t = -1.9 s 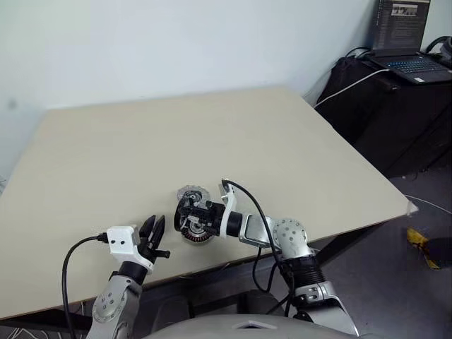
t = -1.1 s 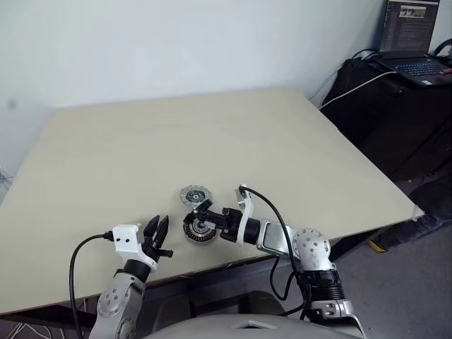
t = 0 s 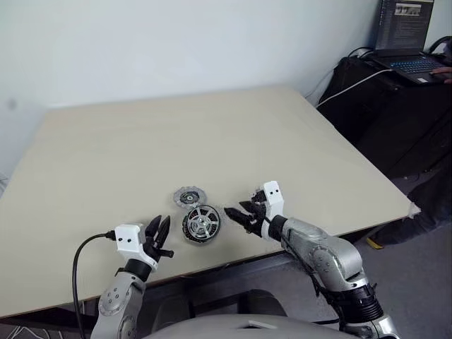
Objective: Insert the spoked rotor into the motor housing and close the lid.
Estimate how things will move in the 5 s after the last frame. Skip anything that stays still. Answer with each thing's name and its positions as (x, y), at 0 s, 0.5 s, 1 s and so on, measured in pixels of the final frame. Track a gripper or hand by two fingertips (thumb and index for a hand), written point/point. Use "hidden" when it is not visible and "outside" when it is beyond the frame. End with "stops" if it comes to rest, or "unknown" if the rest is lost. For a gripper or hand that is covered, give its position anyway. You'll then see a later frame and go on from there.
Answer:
spoked metal rotor: (203, 222) (203, 222) (204, 222) (208, 220) (213, 219) (212, 220) (212, 222) (206, 223) (200, 225) stops
right gripper: (224, 208)/(239, 203) (226, 204)/(232, 200) (214, 208)/(218, 206) (210, 209)/(213, 207) (206, 209)/(209, 206) (205, 211)/(209, 208) (205, 212)/(208, 209) (198, 213)/(202, 211) (190, 217)/(194, 214) (192, 212)/(196, 209) (207, 197)/(211, 194)

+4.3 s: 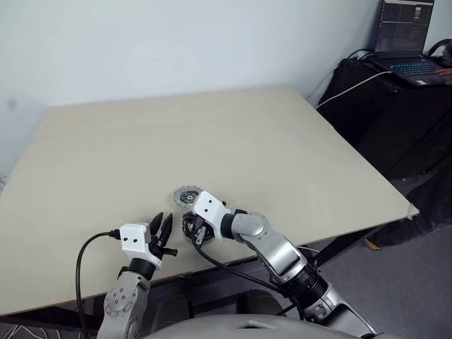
spoked metal rotor: (199, 226) (200, 226) (200, 225) (199, 226) (200, 226) (200, 226) (201, 226) (202, 226) (206, 225) (218, 223) (231, 219)
round motor housing: (200, 227) (201, 227) (200, 227) (199, 228) (200, 228) (200, 228) (201, 228) (202, 228) (206, 227) (218, 225) (230, 222)
round gray motor lid: (190, 197) (190, 197) (190, 197) (189, 197) (190, 198) (191, 198) (191, 198) (195, 196) (201, 194) (219, 193) (244, 197)
left gripper: (163, 213)/(172, 213) (164, 212)/(173, 213) (166, 210)/(175, 211) (169, 214)/(178, 215) (171, 222)/(179, 224) (174, 224)/(182, 227) (177, 226)/(185, 230) (179, 227)/(187, 231) (178, 226)/(187, 229) (179, 227)/(188, 230) (181, 229)/(190, 232)
right gripper: (186, 218)/(190, 215) (201, 203)/(205, 200) (210, 198)/(214, 195) (204, 211)/(208, 208) (197, 222)/(199, 219) (198, 224)/(201, 221) (200, 227)/(202, 224) (203, 229)/(204, 225) (208, 229)/(210, 225) (218, 224)/(220, 221) (223, 214)/(225, 211)
human hand: (445, 83)/(436, 72) outside outside outside outside outside outside outside outside (432, 83)/(424, 79) (430, 81)/(423, 77)

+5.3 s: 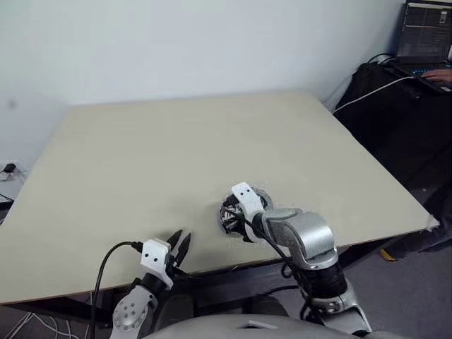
spoked metal rotor: (236, 217) (227, 211) (225, 210) (222, 212) stops
round motor housing: (235, 220) (227, 213) (225, 212) (222, 214) stops
right gripper: (222, 208)/(225, 205) (212, 208)/(214, 205) (202, 208)/(203, 206) (228, 208)/(242, 197) (263, 209)/(292, 189) (279, 214)/(302, 203) (273, 218)/(288, 210) (267, 219)/(277, 212) (259, 220)/(266, 214) (261, 220)/(267, 215) (256, 217)/(260, 213)
human hand: (428, 79)/(421, 75) (415, 79)/(409, 76) (412, 78)/(406, 74) (415, 72)/(408, 70) (420, 69)/(412, 68) (421, 70)/(414, 68) (419, 71)/(412, 69) (418, 74)/(410, 72) (441, 66)/(434, 62) outside outside

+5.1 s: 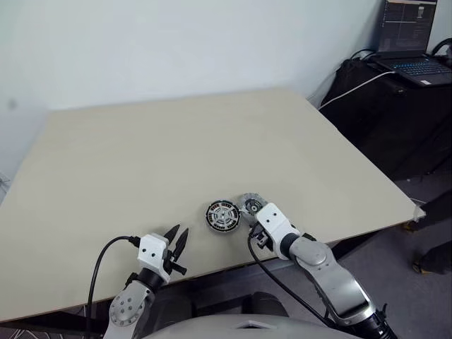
spoked metal rotor: (223, 215) (223, 215) (226, 215) (223, 215) (218, 215) (202, 223) (191, 230) (196, 230) stops
round motor housing: (223, 218) (223, 218) (226, 218) (223, 218) (218, 218) (202, 225) (192, 231) (196, 232) stops
round gray motor lid: (254, 208) (254, 208) (255, 206) (252, 201) (245, 194) (229, 198) (217, 203) stops
left gripper: (179, 225)/(189, 227) (179, 224)/(188, 227) (179, 225)/(188, 228) (179, 224)/(188, 227) (178, 223)/(187, 226) (178, 223)/(187, 226) (178, 222)/(187, 226) (178, 222)/(187, 226) (179, 225)/(187, 229) (184, 230)/(193, 234) (195, 242)/(203, 248)
right gripper: (254, 217)/(258, 213) (250, 215)/(254, 212) (249, 211)/(253, 208) (249, 213)/(252, 210) (247, 211)/(249, 208) (231, 216)/(234, 214) (221, 219)/(224, 211) (223, 212)/(231, 192) (245, 204)/(251, 200) stops

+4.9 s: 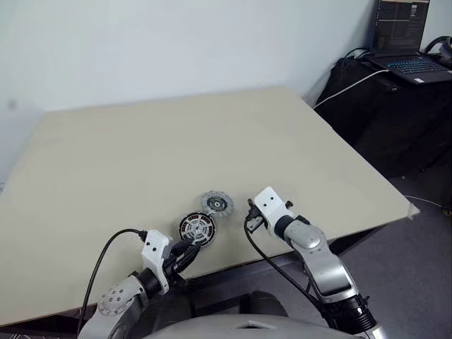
spoked metal rotor: (197, 230) (197, 230) (196, 227) (194, 219) (193, 223) (191, 223) stops
round motor housing: (197, 231) (197, 231) (196, 229) (194, 222) (193, 225) (191, 225) stops
round gray motor lid: (218, 203) (218, 203) (219, 204) (224, 207) (225, 211) stops
left gripper: (194, 239)/(201, 244) (203, 256)/(210, 262) (191, 249)/(198, 254) (178, 232)/(186, 236) (170, 234)/(177, 237) (149, 227)/(155, 229) (146, 220)/(154, 221) (151, 216)/(160, 218) (155, 215)/(165, 216) stops
right gripper: (248, 201)/(252, 198) (246, 202)/(250, 199) (246, 202)/(251, 199) (246, 205)/(250, 202) (248, 213)/(252, 210) (248, 216)/(253, 212) (247, 216)/(250, 213) (245, 214)/(247, 211) (247, 215)/(249, 213) (240, 217)/(242, 215) (239, 217)/(241, 214)

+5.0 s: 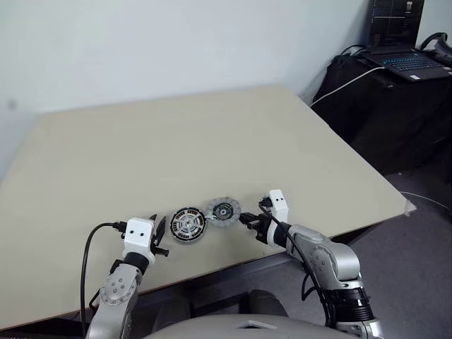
round gray motor lid: (224, 212) (222, 206) (222, 206) (223, 208) (223, 209) (220, 207) (206, 201) (193, 207) (186, 218) stops
left gripper: (157, 214)/(166, 215) (168, 223)/(177, 227) (168, 229)/(177, 232) (168, 228)/(177, 231) (169, 227)/(177, 230) (169, 227)/(177, 230) (169, 227)/(177, 231) (168, 230)/(177, 233) (167, 235)/(176, 238) (182, 235)/(191, 240) (184, 244)/(192, 249)
right gripper: (239, 217)/(241, 214) (227, 215)/(230, 213) (225, 215)/(228, 212) (230, 216)/(233, 212) (231, 217)/(234, 214) (226, 215)/(229, 212) (211, 205)/(213, 202) (195, 206)/(197, 204) (185, 216)/(186, 213) (195, 198)/(201, 190) (172, 222)/(187, 196)

